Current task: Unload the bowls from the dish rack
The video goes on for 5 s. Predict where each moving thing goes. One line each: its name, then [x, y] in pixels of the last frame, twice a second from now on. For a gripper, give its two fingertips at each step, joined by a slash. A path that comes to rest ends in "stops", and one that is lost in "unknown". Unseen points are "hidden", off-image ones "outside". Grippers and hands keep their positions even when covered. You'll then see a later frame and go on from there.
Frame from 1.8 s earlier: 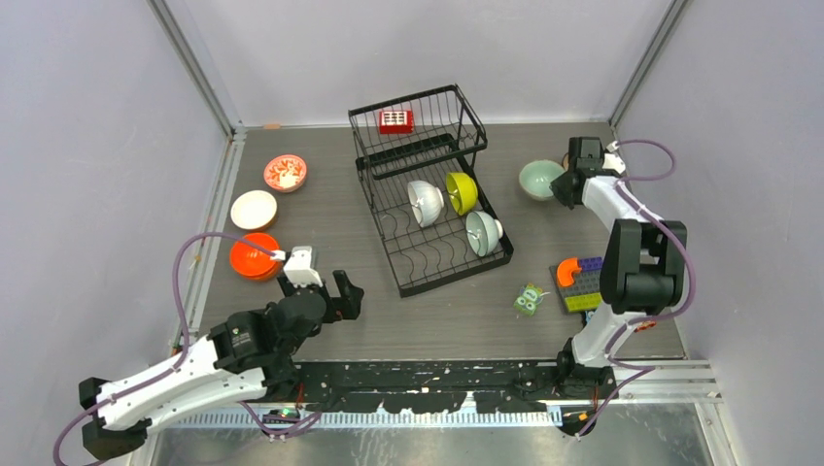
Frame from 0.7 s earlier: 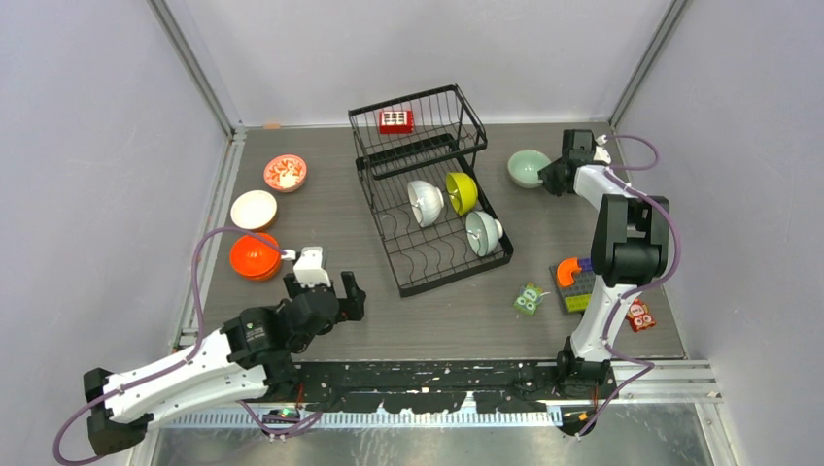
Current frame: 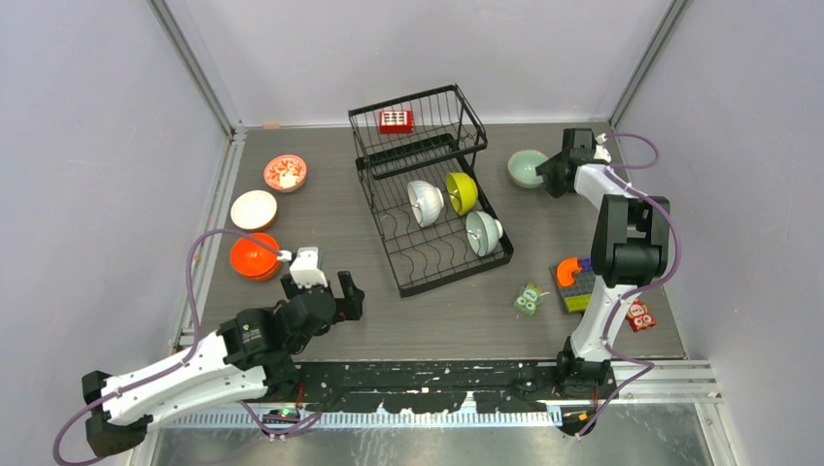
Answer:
robot's left gripper: [325, 294]/[362, 292] [332, 284]/[371, 285] [398, 249]/[437, 254] [461, 251]/[493, 250] [467, 236]/[493, 227] [481, 230]/[496, 224] [482, 233]/[493, 228] stops
robot's right gripper: [540, 174]/[549, 187] [559, 142]/[575, 163] [526, 231]/[546, 244] [527, 260]/[547, 271] [528, 264]/[547, 275] stops

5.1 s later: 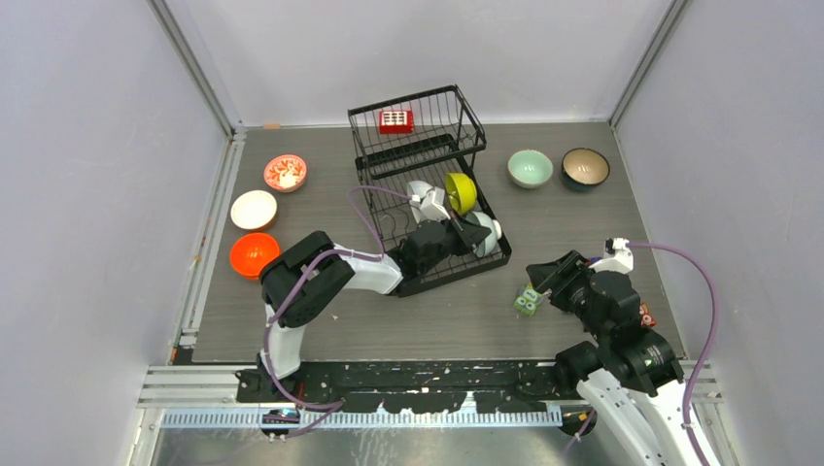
robot's left gripper: [487, 228]/[487, 228] [485, 227]/[486, 227] [484, 228]/[485, 228] [482, 230]/[483, 230] [482, 233]/[483, 233] [483, 236]/[484, 236] [481, 239]/[482, 239] [474, 239]/[478, 239] [472, 234]/[481, 235] [468, 230]/[480, 229] [462, 229]/[478, 219]
robot's right gripper: [529, 267]/[547, 278] [529, 267]/[547, 278] [529, 267]/[547, 278] [529, 267]/[547, 277] [525, 265]/[542, 276] [525, 264]/[542, 275] [517, 263]/[534, 274] stops

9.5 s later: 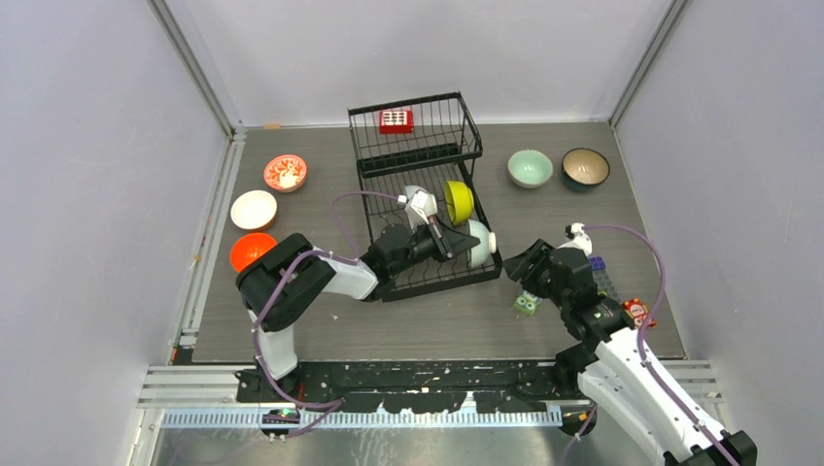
black wire dish rack: [425, 197] [426, 198] [427, 201] [430, 203] [433, 207] [436, 211] stops
white ribbed bowl: [420, 207] [421, 209] [422, 211] [425, 213] [429, 217] [431, 221] stops
yellow-green bowl: [458, 202] [459, 204] [461, 206] [464, 208] [469, 212] [471, 216] stops
pale grey-green footed bowl: [479, 243] [480, 246] [482, 248] [484, 251] [490, 255] [491, 261] [490, 269] stops
robot's left gripper: [479, 240]/[480, 239] [480, 245]/[480, 245] [482, 244]/[483, 243] [485, 244]/[485, 244] [490, 254]/[490, 254] [491, 258]/[491, 258] [487, 270]/[488, 270] [483, 263]/[490, 266] [473, 257]/[483, 263] [434, 267]/[451, 274] [372, 288]/[397, 289]
robot's right gripper: [505, 263]/[520, 272] [501, 265]/[511, 271] [499, 268]/[505, 271] [502, 268]/[507, 271] [502, 272]/[512, 279] [509, 269]/[528, 282] [511, 270]/[530, 283] [512, 264]/[533, 275] [509, 262]/[531, 272] [502, 256]/[526, 262] [481, 255]/[508, 249]

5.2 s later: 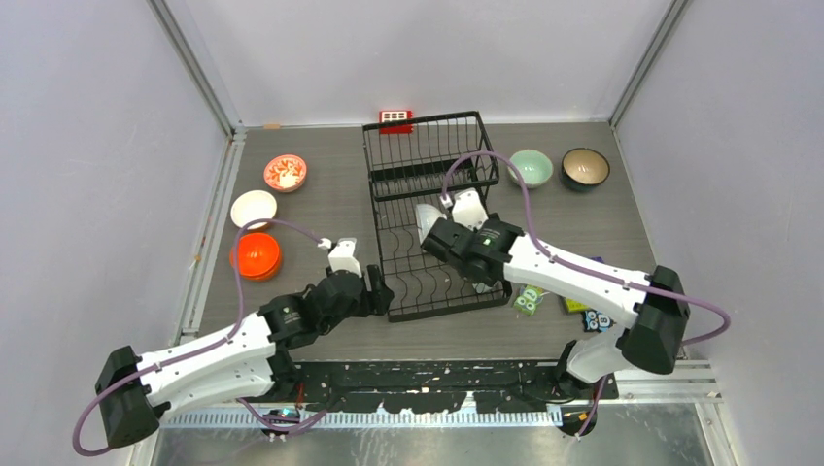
robot's left gripper: [367, 292]/[391, 293] [364, 296]/[395, 296] [368, 296]/[399, 295] [375, 301]/[405, 300] [376, 300]/[405, 300] [378, 303]/[405, 302] [381, 304]/[408, 303] [383, 305]/[408, 304] [386, 305]/[397, 304] stops
robot's right gripper: [480, 257]/[505, 249] [481, 253]/[503, 242] [487, 249]/[509, 237] [490, 254]/[511, 243] [478, 265]/[499, 253] [485, 263]/[495, 256] [493, 262]/[499, 257] [487, 257]/[491, 254] [479, 259]/[482, 256] [479, 258]/[481, 256] [485, 250]/[488, 248]

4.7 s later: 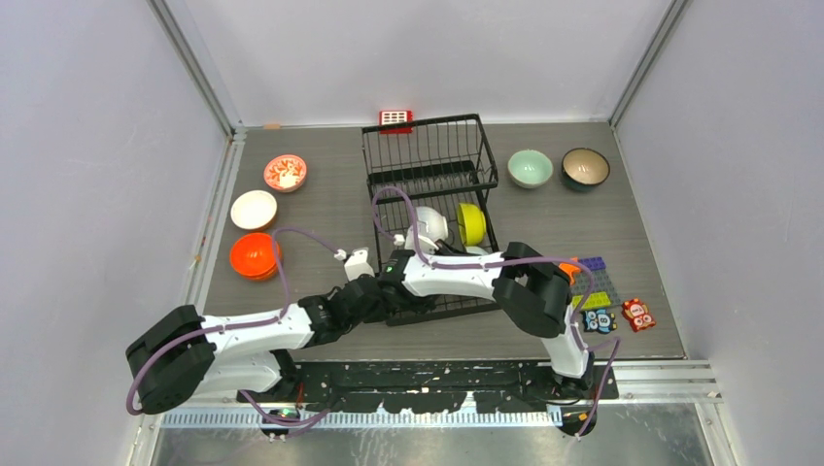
pale grey-green footed bowl: [483, 270] [483, 266] [483, 263] hidden hidden hidden [483, 290] stops
robot's left gripper: [387, 304]/[397, 302] [390, 304]/[398, 303] [388, 305]/[396, 304] [382, 307]/[390, 306] [375, 300]/[390, 300] [382, 272]/[411, 278] [405, 247]/[433, 253] [423, 226]/[442, 229] [420, 231]/[439, 234] [408, 247]/[428, 247] [425, 247]/[434, 247]
robot's right gripper: [479, 257]/[481, 255] [486, 247]/[490, 245] [487, 251]/[491, 249] [490, 268]/[493, 266] [484, 271]/[506, 263] [498, 267]/[528, 268] [496, 269]/[519, 275] stops

